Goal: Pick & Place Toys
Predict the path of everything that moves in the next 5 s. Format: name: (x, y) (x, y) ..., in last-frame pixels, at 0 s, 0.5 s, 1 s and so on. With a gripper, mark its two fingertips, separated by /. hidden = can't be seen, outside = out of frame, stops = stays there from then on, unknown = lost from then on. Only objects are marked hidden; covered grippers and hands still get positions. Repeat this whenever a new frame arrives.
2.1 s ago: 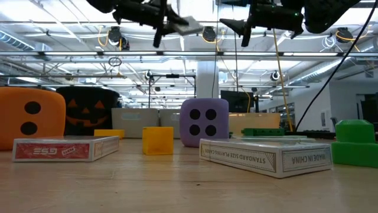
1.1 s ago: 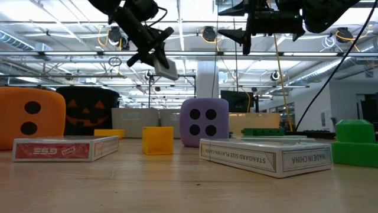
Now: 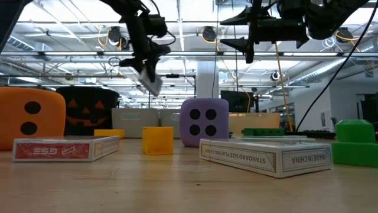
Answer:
white playing card box: (151, 82) (145, 83) (138, 87) (140, 95) (144, 102) (141, 106) (140, 108) (141, 112) (144, 113) stops
robot's left gripper: (148, 83)/(152, 82) (146, 84)/(150, 82) (133, 87)/(138, 85) (137, 97)/(142, 96) (141, 104)/(146, 103) (138, 107)/(143, 106) (137, 110)/(143, 109) (138, 114)/(143, 113) (143, 115)/(148, 114) (144, 115)/(149, 114) (143, 119)/(148, 118)
robot's right gripper: (221, 25)/(221, 41) (221, 26)/(221, 41) (221, 27)/(221, 42) (221, 29)/(221, 44) (220, 29)/(221, 45) (220, 30)/(221, 45) (220, 32)/(221, 47) stops

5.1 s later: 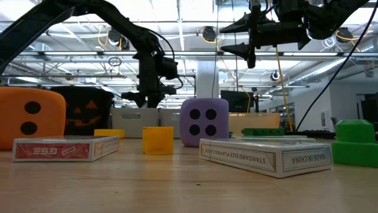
robot's left gripper: (145, 119)/(150, 118) (147, 119)/(152, 119) (143, 119)/(159, 118) (146, 106)/(160, 103) (175, 45)/(182, 36) (217, 2)/outside (218, 17)/outside (218, 16)/outside (217, 19)/outside (215, 27)/(218, 6) (215, 27)/(218, 7)
robot's right gripper: (220, 34)/(221, 49) (220, 34)/(222, 49) (220, 34)/(222, 49) (220, 34)/(222, 49) (220, 34)/(221, 49) (218, 29)/(219, 45) (223, 31)/(222, 49) (272, 47)/(271, 63) (362, 71)/(355, 81) outside outside/(376, 104)

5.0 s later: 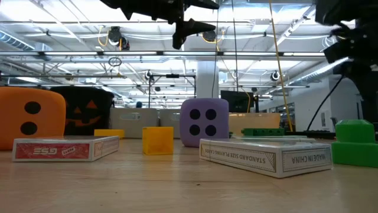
yellow toy building block: hidden hidden hidden hidden hidden (368, 120) (280, 56) (234, 14) (216, 0) hidden (215, 0)
robot's left gripper: (215, 27)/(218, 7) (215, 26)/(218, 6) (216, 24)/(218, 3) (216, 22)/(218, 0) (216, 21)/outside (216, 21)/outside (218, 15)/outside (219, 12)/outside (218, 10)/outside (217, 1)/outside (216, 6)/outside
robot's right gripper: outside/(376, 104) outside outside outside outside outside/(375, 117) (272, 50)/(274, 59) (233, 7)/(234, 19) outside/(217, 2) stops

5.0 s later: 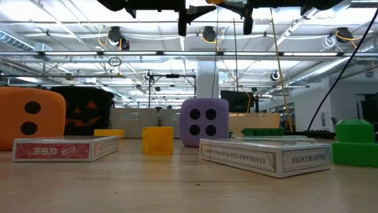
robot's right gripper: outside/(216, 2) outside/(216, 3) outside/(216, 3) outside/(216, 5) outside/(216, 6) outside/(221, 3) outside/(231, 6) outside/(222, 3) outside/(221, 5) outside/(221, 3) outside

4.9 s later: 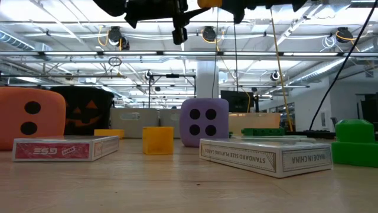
yellow toy building block: (211, 2) (213, 1) (214, 1) (217, 0) (224, 10) (227, 40) (232, 79) (238, 100) (242, 111) (242, 115) hidden
robot's left gripper: (209, 7)/outside (209, 7)/outside (209, 7)/outside (208, 4)/outside (201, 16)/(199, 1) (184, 3)/outside outside outside stops
robot's right gripper: outside/(212, 1) outside outside outside (227, 3)/(227, 4) (226, 33)/(227, 34) (228, 81)/(228, 81) (232, 95)/(233, 95) (241, 112)/(241, 113) (238, 116)/(239, 116) (238, 122)/(239, 122)

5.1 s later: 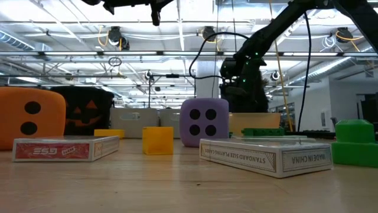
robot's left gripper: outside outside outside (177, 3)/outside (183, 11)/(182, 1) (179, 13)/outside (163, 47)/(163, 32) (134, 28)/(137, 13) (93, 17)/(103, 2) (65, 40)/(82, 28) (66, 76)/(87, 65)
robot's right gripper: (238, 122)/(238, 122) (238, 122)/(239, 122) (234, 119)/(237, 120) (227, 86)/(230, 88) (223, 34)/(225, 40) (219, 28)/(220, 37) (232, 48)/(233, 58) (233, 27)/(231, 41) (230, 16)/(227, 30) (231, 20)/(228, 34) (234, 29)/(231, 41)

